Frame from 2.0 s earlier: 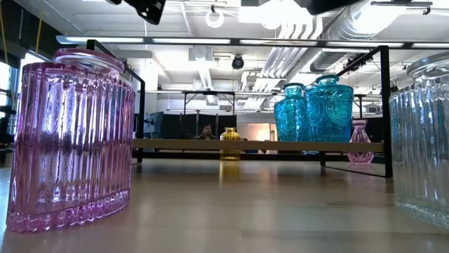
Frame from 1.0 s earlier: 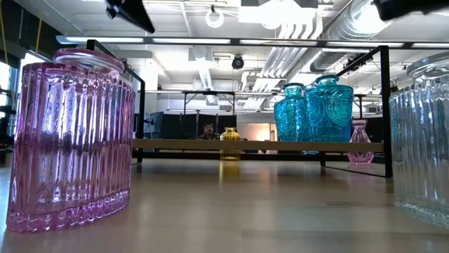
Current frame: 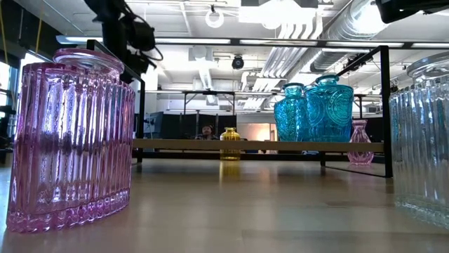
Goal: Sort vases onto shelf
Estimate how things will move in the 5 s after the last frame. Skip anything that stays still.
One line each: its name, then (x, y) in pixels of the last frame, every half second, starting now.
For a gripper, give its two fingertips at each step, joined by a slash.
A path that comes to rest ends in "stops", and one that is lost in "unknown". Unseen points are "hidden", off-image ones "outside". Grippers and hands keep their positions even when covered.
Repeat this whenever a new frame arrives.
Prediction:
tall clear ribbed bottle vase: hidden hidden hidden hidden hidden hidden hidden hidden hidden (135, 84) (167, 52)
robot's left gripper: (118, 103)/(121, 104) (108, 109)/(112, 112) (104, 115)/(108, 119) (102, 112)/(105, 116) (100, 113)/(104, 117) (99, 110)/(103, 114) (96, 112)/(99, 116) (96, 116)/(98, 120) (99, 113)/(99, 114) (107, 81)/(107, 81) (152, 26)/(152, 26)

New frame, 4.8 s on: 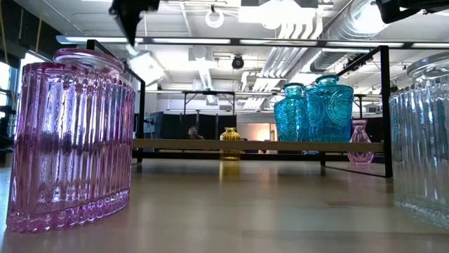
tall clear ribbed bottle vase: (144, 65) (201, 32) (228, 52) (235, 65) (237, 76) (239, 85) (243, 103) (243, 110) (243, 110) (231, 112) (231, 112)
robot's left gripper: (132, 46)/(133, 46) (182, 11)/(182, 11) (213, 25)/(213, 25) (219, 41)/(219, 41) (222, 51)/(222, 51) (225, 58)/(225, 58) (231, 74)/(231, 74) (231, 82)/(231, 82) (232, 82)/(231, 82) (233, 81)/(231, 82) (237, 61)/(235, 61)

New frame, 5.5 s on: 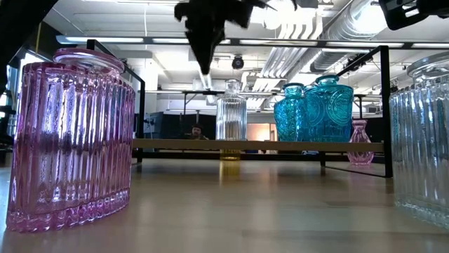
tall clear ribbed bottle vase: (231, 112) (231, 112) (239, 112) (248, 112) (251, 112) (253, 112) stops
robot's left gripper: (206, 75)/(206, 75) (206, 109)/(206, 109) (218, 116)/(218, 116) (230, 115)/(230, 115) (228, 117)/(228, 117) (239, 115)/(239, 115) (235, 111)/(235, 111) (250, 78)/(250, 78) (165, 17)/(165, 17) outside outside
robot's right gripper: (432, 0)/(432, 0) outside outside outside outside outside outside outside outside outside outside

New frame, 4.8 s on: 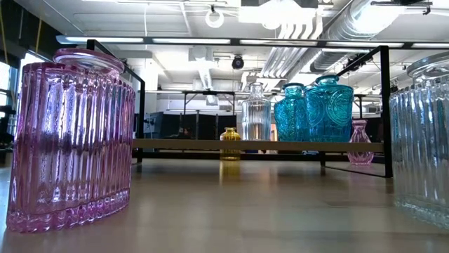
robot's left gripper: outside outside (192, 3)/(192, 3) (180, 1)/(180, 1) (176, 8)/(176, 8) (174, 13)/(174, 13) (156, 35)/(156, 35) (151, 3)/(151, 3) (154, 2)/(154, 2) outside (162, 7)/(162, 7)
robot's right gripper: outside outside outside outside outside outside outside outside outside outside (279, 7)/(275, 14)

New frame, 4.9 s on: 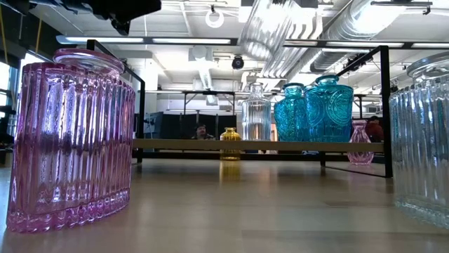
short clear fluted vase: (267, 25) (261, 97) (265, 113) (267, 114) (267, 115) (267, 115) (265, 115) stops
robot's left gripper: (161, 4)/(161, 4) (163, 12)/(163, 12) (162, 14)/(162, 14) (162, 14)/(162, 14) (161, 18)/(161, 18) (160, 18)/(160, 18) (160, 18)/(160, 18) (158, 13)/(158, 13) (154, 9)/(154, 9) stops
robot's right gripper: outside/(282, 1) (269, 75)/(265, 77) (271, 92)/(268, 93) (273, 93)/(266, 93) (271, 82)/(264, 82) (282, 71)/(279, 73) (283, 102)/(283, 102) (293, 87)/(292, 87) outside outside/(401, 23) outside/(388, 70)

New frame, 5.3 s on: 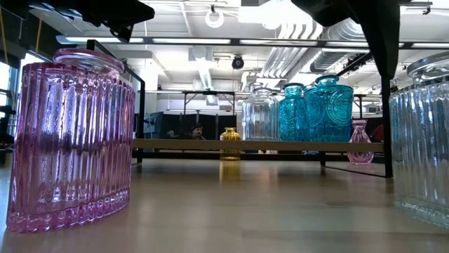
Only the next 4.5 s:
clear oval ribbed vase: (438, 142) (433, 142) (378, 141) (317, 130) (289, 115) (277, 107) (279, 109) (278, 115) stops
robot's left gripper: (154, 12)/(154, 12) (154, 12)/(154, 12) (154, 12)/(154, 12) (154, 12)/(154, 12) (154, 13)/(153, 13) (154, 13)/(154, 13) (153, 13)/(153, 13) (152, 16)/(152, 16) (155, 11)/(155, 11) (142, 11)/(142, 11)
robot's right gripper: outside/(397, 71) outside/(401, 90) (393, 91)/(355, 98) (298, 76)/(291, 84) (268, 69)/(270, 75) (275, 83)/(279, 87) (274, 86)/(281, 89) (272, 93)/(280, 96) (270, 86)/(281, 91) (296, 28)/(297, 30)

